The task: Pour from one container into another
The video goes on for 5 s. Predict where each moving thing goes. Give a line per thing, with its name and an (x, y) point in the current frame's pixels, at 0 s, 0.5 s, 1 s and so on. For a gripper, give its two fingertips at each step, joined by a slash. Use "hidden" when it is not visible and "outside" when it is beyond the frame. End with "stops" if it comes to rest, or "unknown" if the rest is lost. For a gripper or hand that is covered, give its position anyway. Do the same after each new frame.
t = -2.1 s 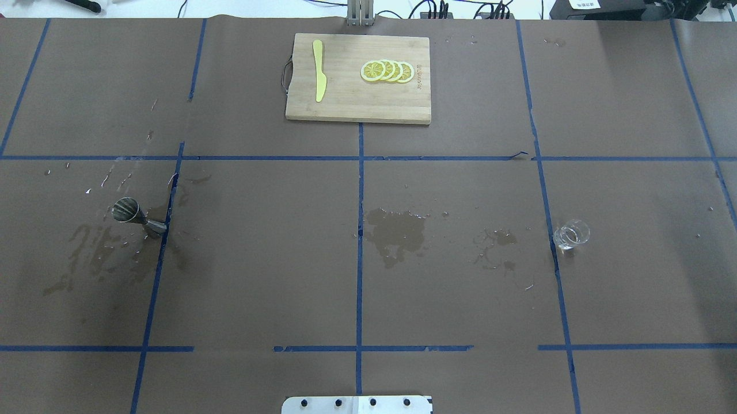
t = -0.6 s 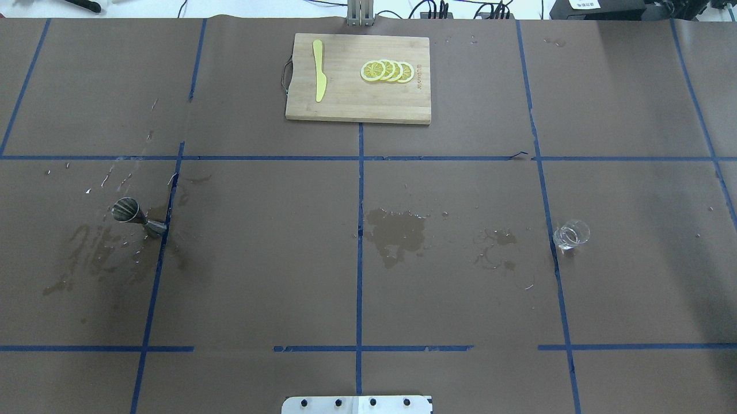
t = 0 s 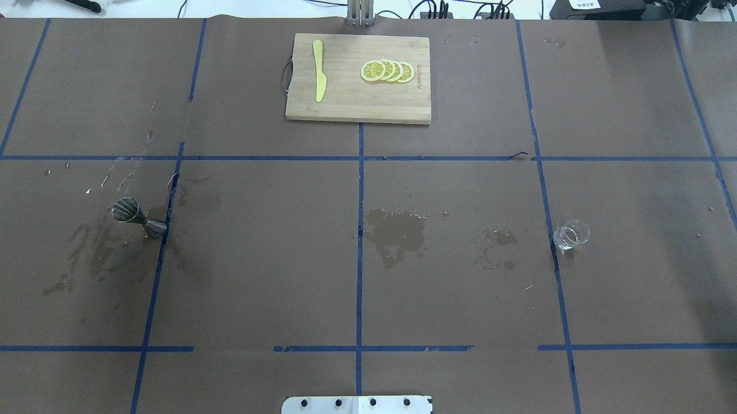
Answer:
robot's left gripper: outside outside (14, 84)/(45, 109) (77, 132)/(109, 152) (99, 173)/(137, 189) (107, 200)/(147, 213) (117, 209)/(157, 221) (128, 213)/(165, 224) (139, 215)/(163, 222) stops

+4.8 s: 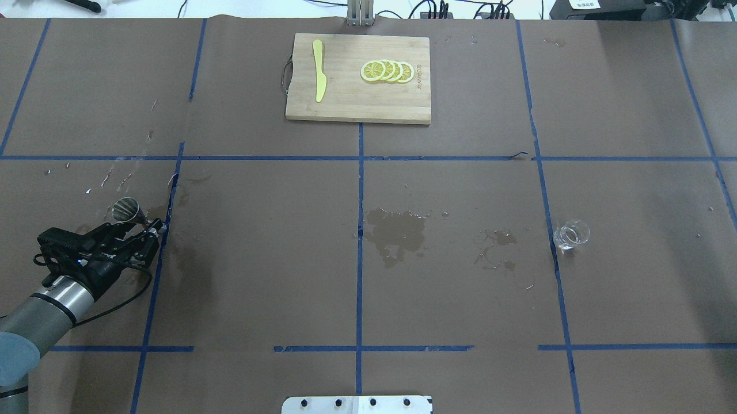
steel jigger: (137, 216) (137, 216) (138, 216) (136, 212) (137, 211) (166, 221) (203, 234) (265, 230) (335, 204) (367, 185) (371, 186)
robot's left gripper: (142, 217)/(163, 223) (142, 217)/(162, 222) (143, 216)/(161, 221) (146, 213)/(154, 216) (146, 211)/(154, 214) (163, 224)/(170, 229) (207, 242)/(211, 251) (281, 239)/(284, 249) (344, 210)/(346, 220) (371, 193)/(373, 203) (375, 195)/(377, 206)

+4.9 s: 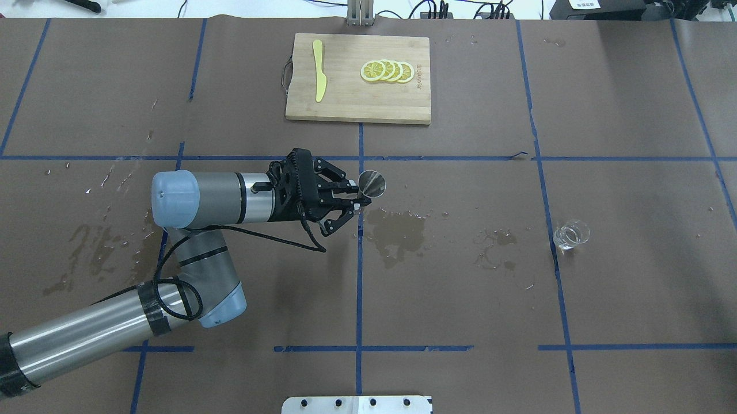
small clear glass cup: (571, 236) (571, 236) (571, 236) (571, 236) (571, 236) (571, 236) (572, 236) (573, 236) (573, 235) (567, 231) (539, 215)
robot's right gripper: outside (671, 138)/(717, 152) (605, 184)/(651, 195) (580, 215)/(627, 220) (557, 219)/(602, 222) (554, 223)/(599, 225) (549, 228)/(593, 229) (551, 230)/(586, 231) (555, 230)/(578, 231) (557, 226)/(580, 227) (548, 211)/(574, 209)

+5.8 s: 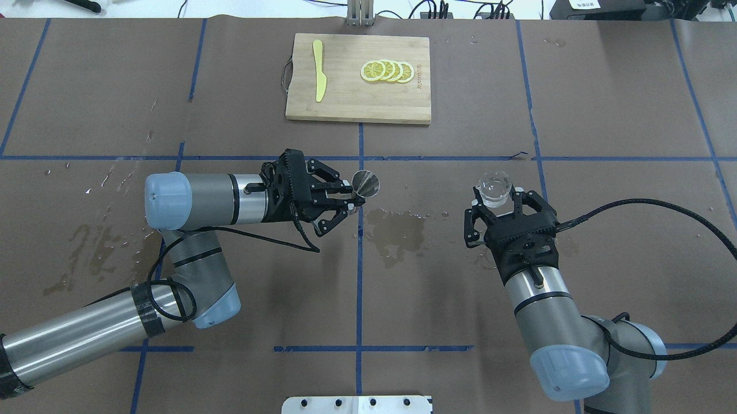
small clear glass cup: (494, 190) (439, 179) (410, 174) (401, 173) (399, 170) (398, 167) (396, 162) (394, 157) stops
robot's right gripper: (476, 188)/(503, 180) (425, 179)/(452, 168) (399, 175)/(425, 162) (397, 176)/(421, 161) (396, 175)/(417, 159) (398, 170)/(416, 151) (397, 162)/(411, 141) stops

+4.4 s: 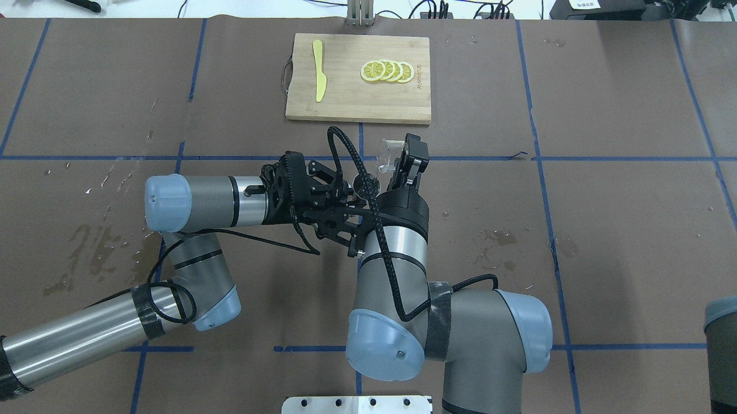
steel jigger: (364, 187) (364, 187) (364, 187) (363, 187) (358, 184) (335, 182) (282, 178) (209, 187) (137, 204) (93, 209) (94, 222)
small clear glass cup: (394, 156) (393, 155) (389, 153) (394, 149) (408, 139) (436, 131) (445, 128) stops
robot's left gripper: (370, 197)/(372, 208) (370, 197)/(372, 208) (370, 197)/(372, 207) (370, 196)/(372, 207) (366, 194)/(368, 204) (346, 190)/(349, 199) (297, 182)/(300, 191) (225, 189)/(227, 199) (154, 209)/(156, 219) (103, 209)/(106, 218) (109, 222)/(112, 229)
robot's right gripper: (402, 159)/(411, 137) (401, 161)/(410, 138) (395, 157)/(409, 134) (390, 157)/(412, 138) (403, 145)/(429, 128) (429, 135)/(455, 120) (436, 132)/(463, 118) stops

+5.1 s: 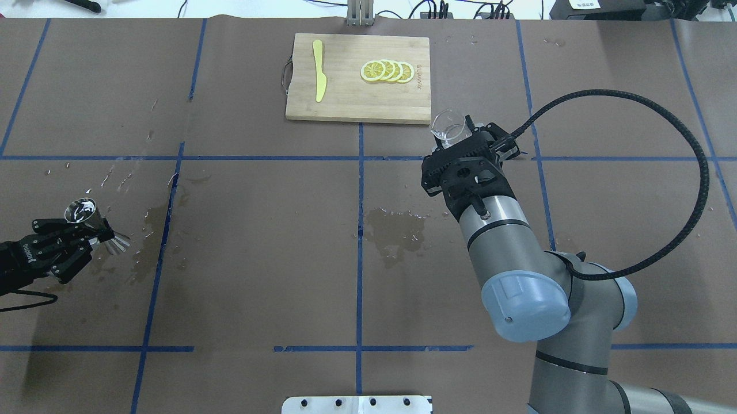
steel jigger: (94, 224) (80, 228) (82, 232) (91, 236) (107, 237) (113, 238) (118, 239) (124, 240) stops
robot's left gripper: (109, 224)/(113, 232) (95, 227)/(100, 234) (93, 230)/(100, 236) (102, 233)/(109, 238) (119, 235)/(127, 239) (130, 236)/(137, 241) (134, 237)/(141, 242) stops

